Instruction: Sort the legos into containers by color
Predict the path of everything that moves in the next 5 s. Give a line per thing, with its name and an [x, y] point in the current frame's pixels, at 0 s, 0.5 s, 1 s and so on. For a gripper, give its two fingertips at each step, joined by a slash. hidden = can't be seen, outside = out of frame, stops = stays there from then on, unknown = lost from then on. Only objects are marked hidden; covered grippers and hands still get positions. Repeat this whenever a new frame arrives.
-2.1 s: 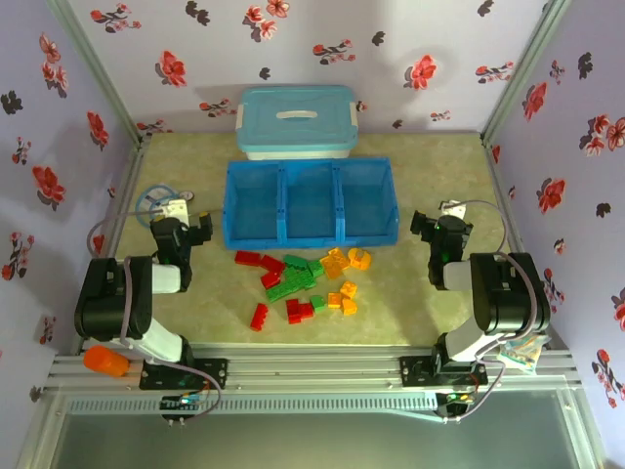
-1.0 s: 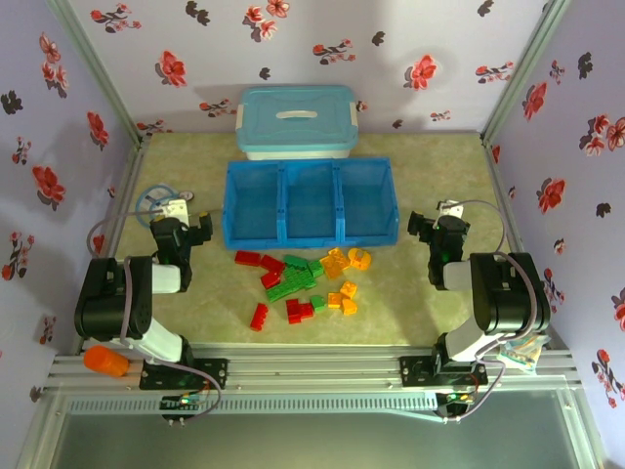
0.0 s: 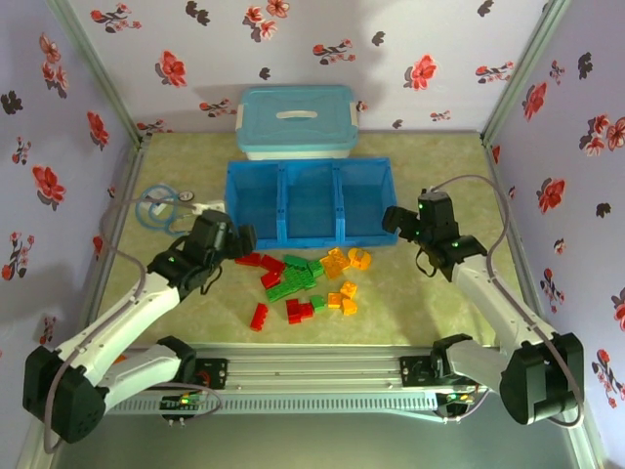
long red brick: [259, 317] [259, 317] hidden hidden hidden [253, 247] [256, 213] [260, 212] [265, 210] stops
robot's left gripper: [215, 235]/[247, 230] [232, 274]/[261, 271] [248, 308]/[272, 309] [256, 315]/[267, 316] [266, 298]/[272, 298] [252, 230]/[259, 229] [246, 201]/[263, 199] [237, 208]/[263, 205] [231, 243]/[256, 239] [228, 253]/[252, 249] [226, 258]/[250, 253]
robot's right gripper: [393, 215]/[426, 226] [381, 219]/[413, 227] [381, 224]/[413, 232] [384, 227]/[416, 236] [384, 230]/[415, 238] [379, 237]/[409, 245] [374, 243]/[403, 249] [365, 258]/[394, 260] [346, 281]/[374, 276] [336, 280]/[360, 275] [339, 284]/[359, 280]

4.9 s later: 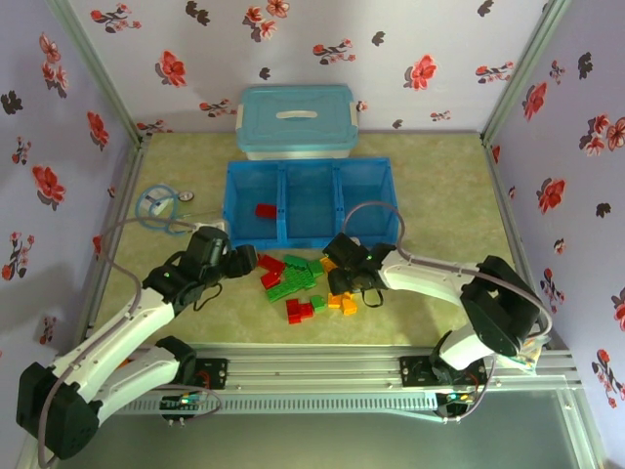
small yellow brick: [349, 289] [349, 289] hidden hidden hidden hidden [373, 214] hidden hidden [368, 215] [368, 215]
robot's left gripper: [226, 257]/[250, 252] [226, 258]/[250, 254] [226, 258]/[250, 253] [226, 259]/[250, 254] [225, 259]/[249, 254] [240, 265]/[264, 265] [249, 277]/[272, 279] [261, 290]/[282, 293] [267, 295]/[289, 298] [278, 296]/[299, 300] [276, 293]/[299, 297]
robot's right gripper: [338, 284]/[359, 279] [339, 285]/[359, 281] [338, 286]/[359, 283] [347, 287]/[361, 286] [353, 274]/[364, 273] [370, 216]/[381, 216] [360, 196]/[391, 198] [358, 218]/[387, 218] [362, 228]/[389, 230] stops

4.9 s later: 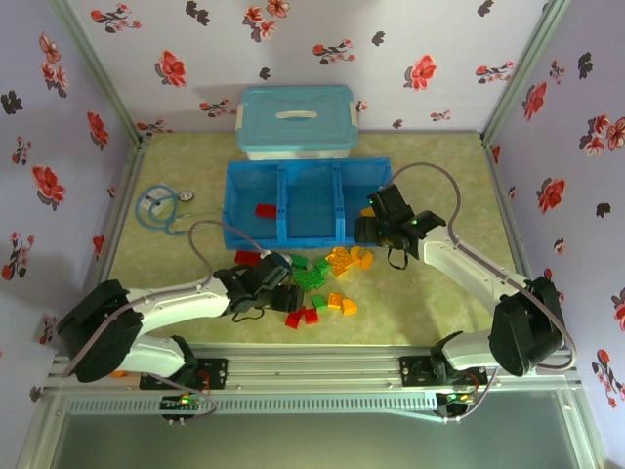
long green brick: hidden hidden hidden hidden hidden hidden hidden hidden [308, 205] [312, 191] [312, 191]
robot's left gripper: [275, 293]/[299, 297] [279, 292]/[303, 297] [282, 293]/[306, 297] [282, 294]/[306, 298] [284, 293]/[309, 298] [285, 295]/[306, 299] [284, 258]/[306, 261] [288, 204]/[309, 206] [288, 180]/[318, 183] [252, 218]/[282, 220] [230, 264]/[258, 261]
robot's right gripper: [363, 231]/[390, 233] [365, 233]/[391, 235] [372, 235]/[398, 237] [374, 235]/[400, 239] [376, 236]/[402, 239] [378, 239]/[404, 242] [379, 236]/[404, 240] [376, 241]/[401, 245] [372, 249]/[398, 252] [364, 255]/[390, 256] [354, 259]/[379, 257]

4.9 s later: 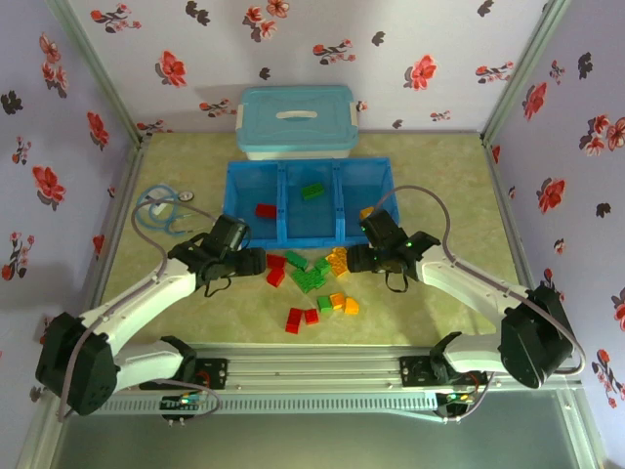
robot's left gripper: [233, 262]/[259, 259] [231, 267]/[260, 263] [234, 261]/[262, 258] [238, 260]/[259, 259] [237, 249]/[257, 247] [236, 217]/[258, 215] [233, 223]/[264, 222] [256, 274]/[285, 278] [265, 284]/[287, 288] [269, 282]/[279, 284] [260, 241]/[270, 242]

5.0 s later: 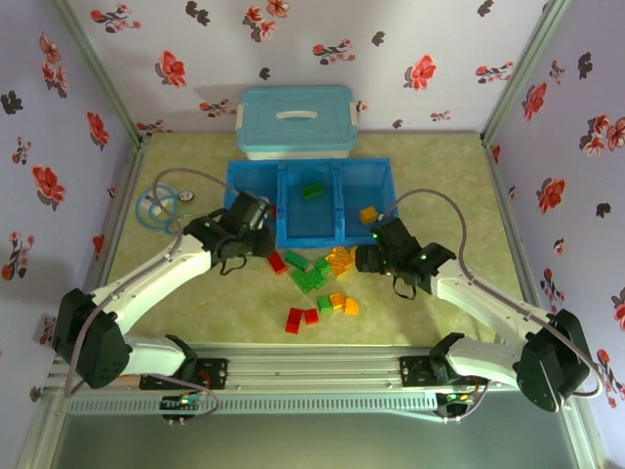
stepped red brick: [294, 320] [294, 320] [294, 320] [294, 320] hidden hidden hidden hidden [252, 222] stops
robot's left gripper: [259, 240]/[269, 241] [235, 212]/[262, 212] [252, 252]/[280, 257] [275, 305]/[301, 312] [284, 316]/[305, 322] [291, 317]/[301, 319] [257, 266]/[267, 266] [243, 224]/[253, 223] [233, 206]/[260, 204] [223, 234]/[248, 231] [219, 255]/[243, 250]
robot's right gripper: [363, 256]/[388, 256] [364, 254]/[389, 254] [364, 255]/[390, 255] [360, 255]/[385, 255] [361, 255]/[386, 256] [362, 257]/[387, 257] [362, 257]/[387, 257] [362, 258]/[387, 259] [362, 262]/[387, 262] [338, 277]/[361, 272] [312, 313]/[335, 305]

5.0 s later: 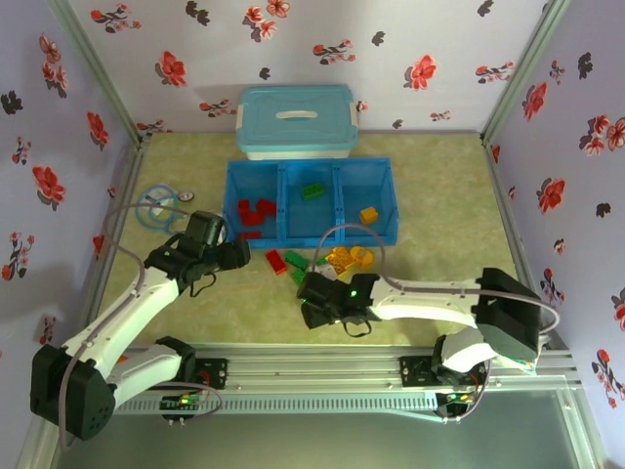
robot's left gripper: [219, 254]/[244, 250] [219, 257]/[243, 253] [219, 257]/[242, 253] [218, 259]/[241, 254] [209, 260]/[231, 255] [202, 267]/[223, 260] [202, 269]/[224, 262] [226, 272]/[251, 267] [253, 269]/[276, 264] [269, 260]/[288, 256] [271, 261]/[288, 259]
robot's right gripper: [312, 312]/[335, 304] [303, 319]/[326, 313] [306, 319]/[322, 314] [300, 312]/[310, 308] [268, 253]/[278, 249] [253, 225]/[262, 221] [242, 214]/[266, 204] [264, 209]/[291, 198] [318, 218]/[345, 212] [350, 227]/[377, 225] [358, 231]/[385, 231]

